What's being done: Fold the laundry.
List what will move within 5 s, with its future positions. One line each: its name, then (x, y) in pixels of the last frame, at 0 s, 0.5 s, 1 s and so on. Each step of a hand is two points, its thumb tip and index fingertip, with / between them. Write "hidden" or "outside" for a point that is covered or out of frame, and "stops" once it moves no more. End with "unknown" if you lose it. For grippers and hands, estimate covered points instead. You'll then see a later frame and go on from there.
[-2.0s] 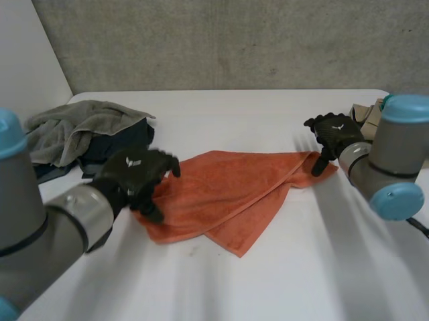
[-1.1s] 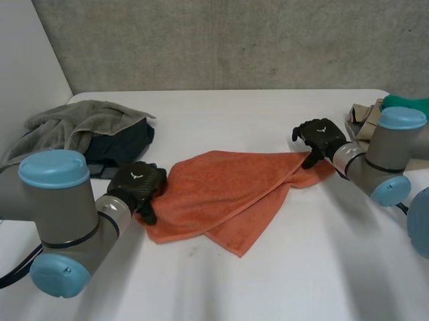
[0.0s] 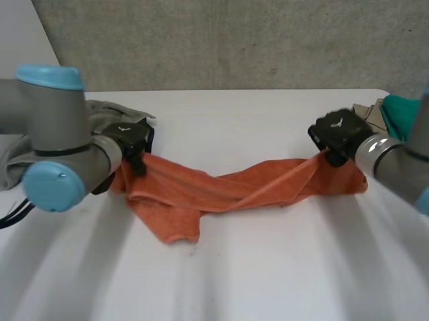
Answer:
orange towel: (229, 191) (227, 192) (221, 152) (216, 112) (213, 118) (219, 152) (224, 136) (241, 161) (234, 74) (227, 94) (227, 152)
left black-gloved robot hand: (141, 173)/(147, 152) (136, 185)/(142, 151) (125, 152)/(131, 123) (113, 119)/(120, 96) (108, 139)/(116, 122) (122, 196)/(128, 168) (99, 154)/(106, 135) (105, 146)/(116, 130) outside (101, 114)/(107, 98) (110, 187)/(114, 165)
right black-gloved robot hand: (330, 159)/(320, 146) (324, 185)/(311, 167) (330, 150)/(319, 133) (337, 116)/(326, 99) (330, 137)/(320, 120) (332, 179)/(323, 164) (353, 146)/(343, 132) (364, 136)/(351, 122) outside (364, 100)/(356, 85) (357, 181)/(347, 167)

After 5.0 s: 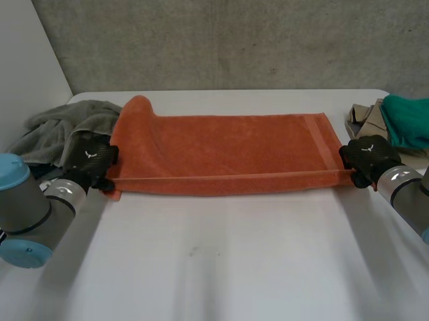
orange towel: (227, 152) (224, 156) (242, 194) (232, 105) (226, 52) (234, 100) (242, 149) (242, 171) (243, 175) stops
left black-gloved robot hand: (110, 187)/(114, 165) (89, 183)/(96, 165) (93, 197)/(113, 177) (79, 112)/(90, 93) (75, 60)/(79, 41) (90, 95)/(100, 72) (106, 129)/(121, 104) (119, 145)/(138, 105) (127, 152)/(149, 101) (130, 163)/(152, 109) (118, 160)/(137, 111)
right black-gloved robot hand: (357, 181)/(347, 167) (372, 185)/(359, 173) (388, 208)/(368, 194) (395, 110)/(382, 91) (393, 49)/(386, 26) (383, 88)/(373, 65) (373, 127)/(360, 104) (365, 149)/(350, 110) (380, 183)/(358, 137) (387, 201)/(369, 166) (379, 202)/(366, 174)

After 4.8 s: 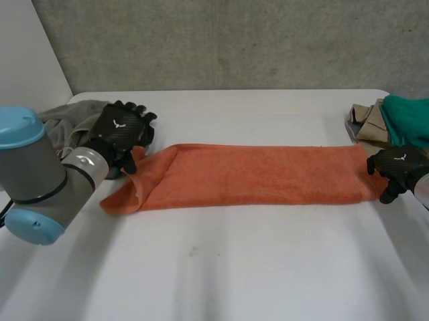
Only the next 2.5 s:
orange towel: (245, 176) (245, 176) (245, 175) (245, 176) (246, 182) (246, 188)
left black-gloved robot hand: (132, 171)/(155, 117) (98, 144)/(111, 102) (125, 160)/(141, 109) (147, 172)/(165, 112) (147, 168)/(166, 105) (148, 165)/(167, 98)
right black-gloved robot hand: (383, 201)/(371, 173) (373, 203)/(358, 175) (382, 197)/(369, 177) (379, 192)/(366, 175) (331, 191)/(311, 156) (283, 190)/(256, 137)

